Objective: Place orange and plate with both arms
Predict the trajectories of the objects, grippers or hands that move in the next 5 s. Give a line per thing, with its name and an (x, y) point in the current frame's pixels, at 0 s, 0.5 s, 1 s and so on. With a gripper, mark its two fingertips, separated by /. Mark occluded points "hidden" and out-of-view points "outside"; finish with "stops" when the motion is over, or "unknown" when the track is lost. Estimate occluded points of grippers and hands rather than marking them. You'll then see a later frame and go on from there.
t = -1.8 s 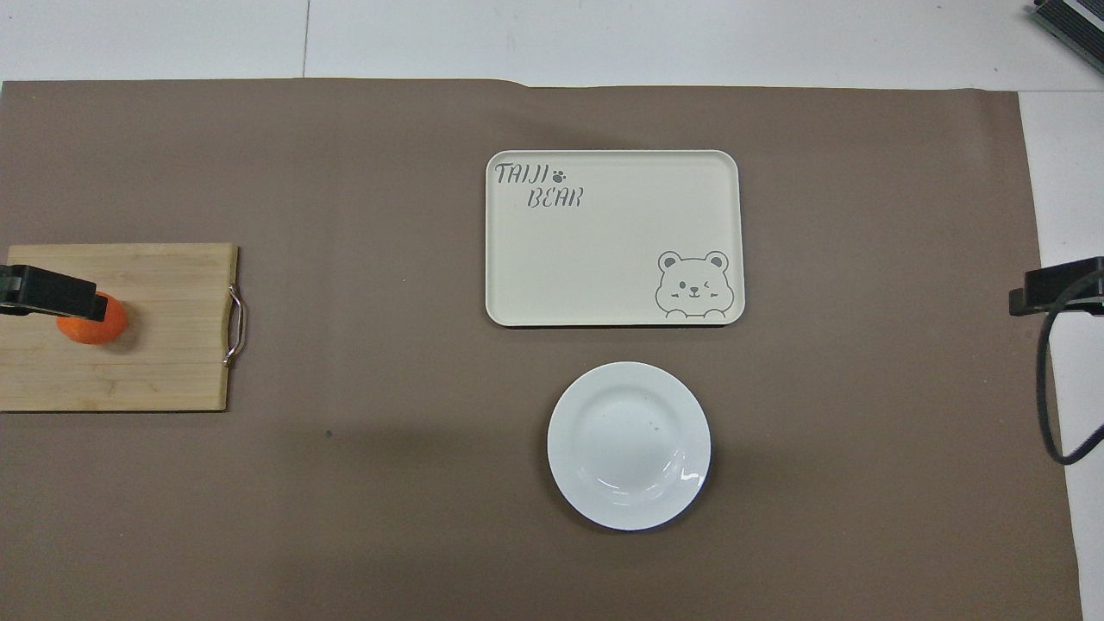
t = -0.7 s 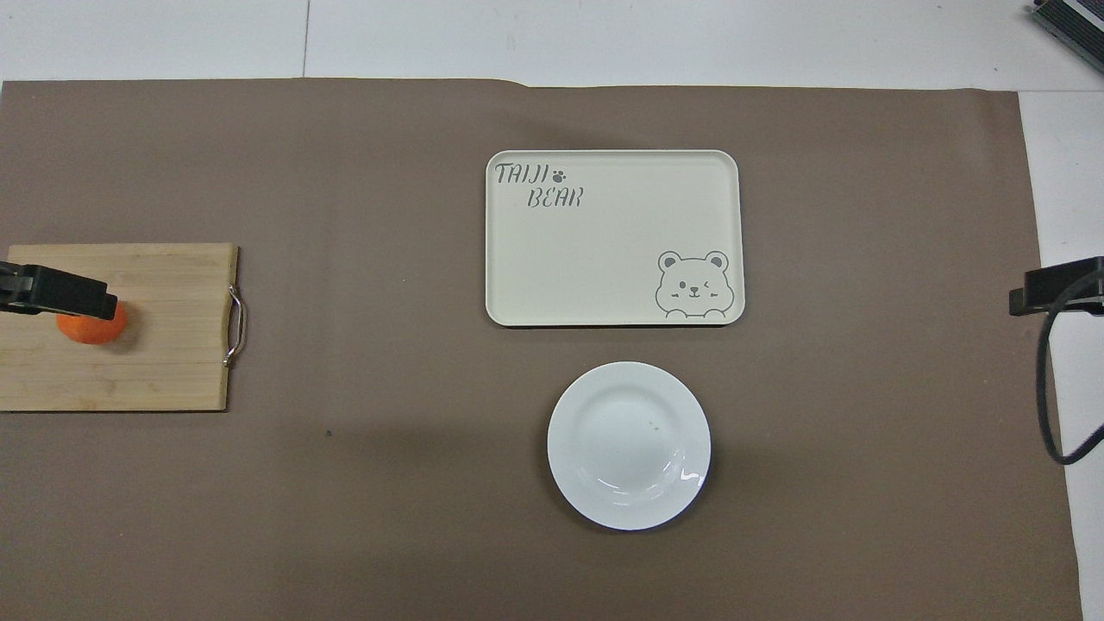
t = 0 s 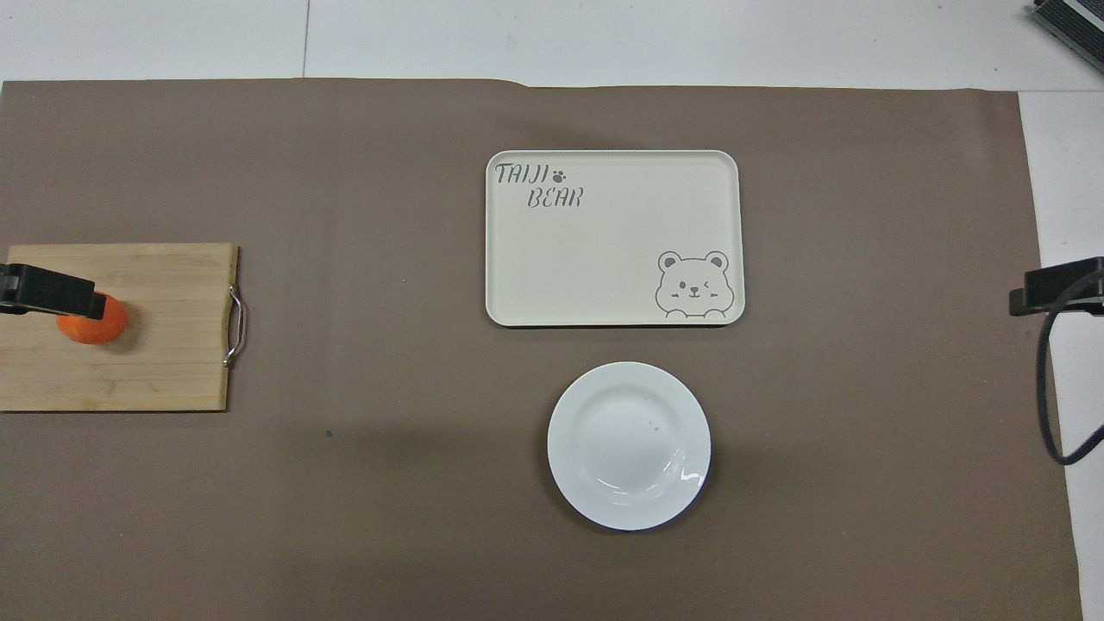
robot's left gripper: (89, 306)/outside (88, 306)/outside (88, 306)/outside (88, 306)/outside (88, 306)/outside (88, 306)/outside (78, 303)/outside (21, 265)/outside (25, 258)/outside (87, 281)/(24, 269) (111, 319)/(51, 307)

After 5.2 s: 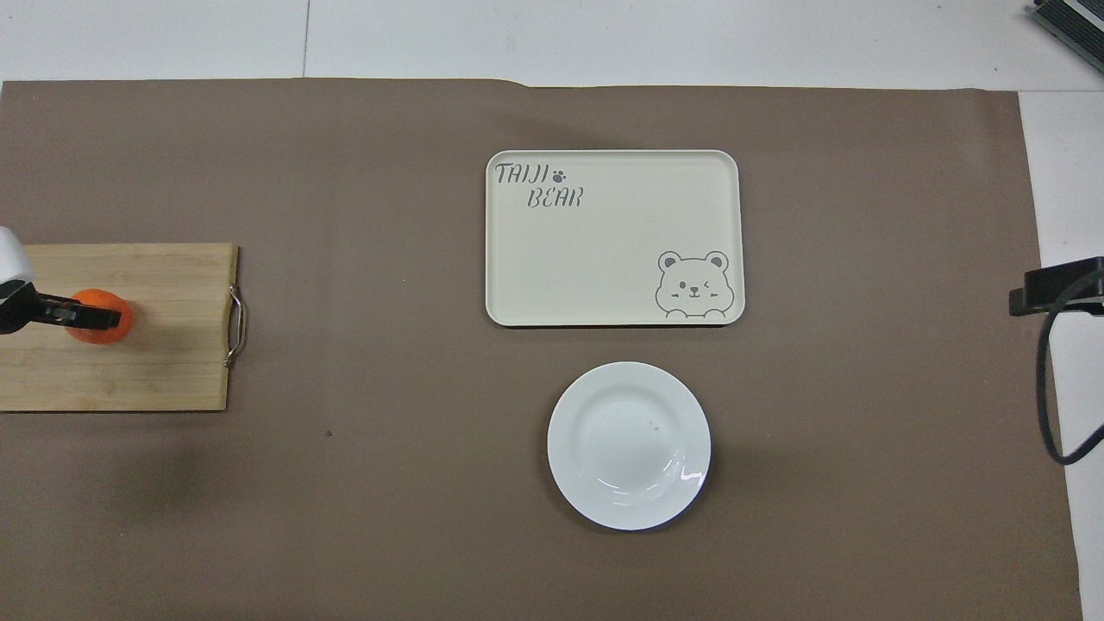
orange: (98, 316) (149, 296) (275, 260) (461, 304) hidden hidden (626, 436) stops
robot's left gripper: (104, 317)/(56, 307) (108, 300)/(61, 288) (291, 264)/(248, 239) (479, 304)/(434, 286) (588, 358)/(541, 340) (650, 450)/(605, 428) (623, 424)/(559, 400) (401, 318)/(328, 302) (238, 291)/(162, 273) (172, 283)/(80, 259) (154, 292)/(60, 269)
robot's right gripper: outside/(1020, 304) outside/(1020, 304) outside/(1020, 304) outside/(1020, 304) outside/(1020, 304) outside/(1020, 304) outside/(1005, 306) (964, 325)/(887, 323) (855, 343)/(805, 352) (782, 375)/(753, 392) (734, 407)/(714, 423)

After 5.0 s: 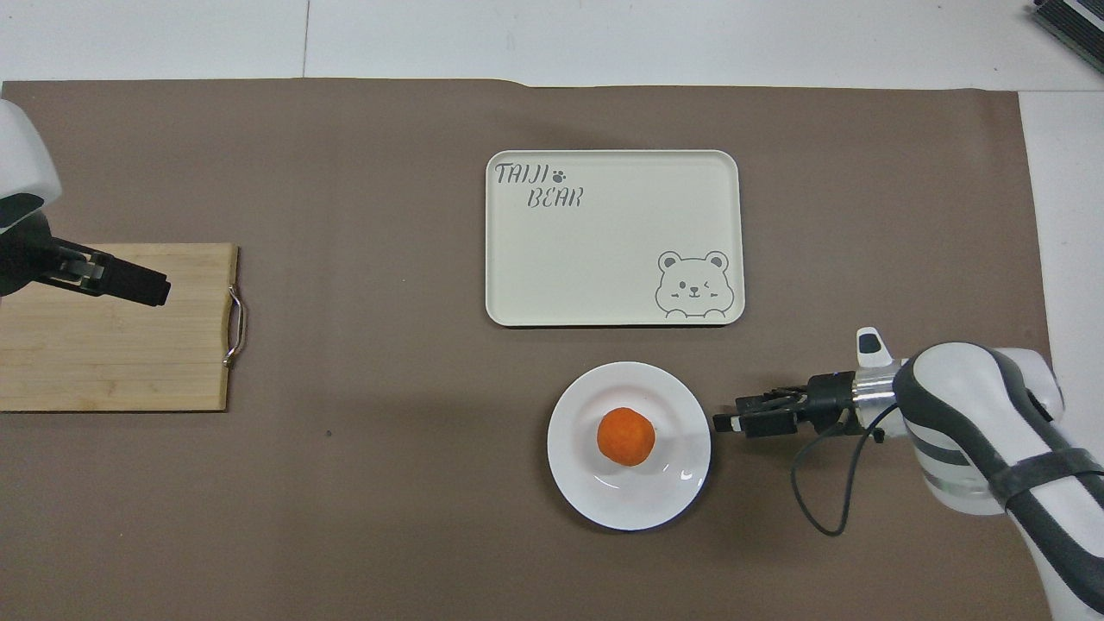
orange: (626, 436) (626, 436) (624, 437) (586, 462) (635, 458) (591, 352) (605, 263) (592, 201) (566, 214) (566, 225) (572, 234)
white round plate: (628, 445) (628, 445) (626, 445) (623, 448) (614, 422) (623, 336) (631, 240) (625, 194) (602, 211) (600, 223) (602, 226)
robot's right gripper: (737, 405)/(716, 421) (704, 433)/(681, 445) (685, 444)/(674, 449) (680, 447)/(679, 447) (673, 425)/(672, 425) (680, 352)/(679, 352) (688, 261)/(687, 260) (679, 219)/(678, 217) (655, 232)/(654, 232) (652, 244)/(651, 243) (661, 248)/(650, 239)

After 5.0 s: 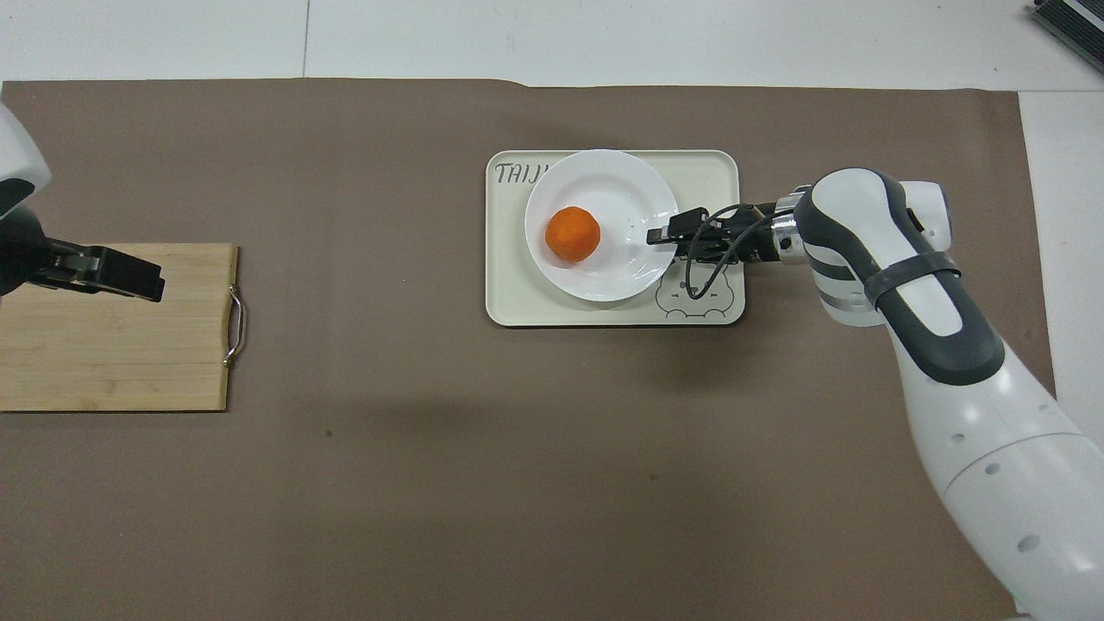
orange: (573, 235) (603, 256) (599, 256) stops
robot's right gripper: (663, 249)/(650, 238) (724, 241)/(685, 232) (801, 218)/(748, 221) (883, 247)/(813, 243) (973, 305)/(894, 293) (1024, 338)/(944, 321) (1101, 324)/(1011, 307) outside/(1030, 301) outside/(1018, 310) (1102, 326)/(1006, 312) (1102, 324)/(1005, 310)

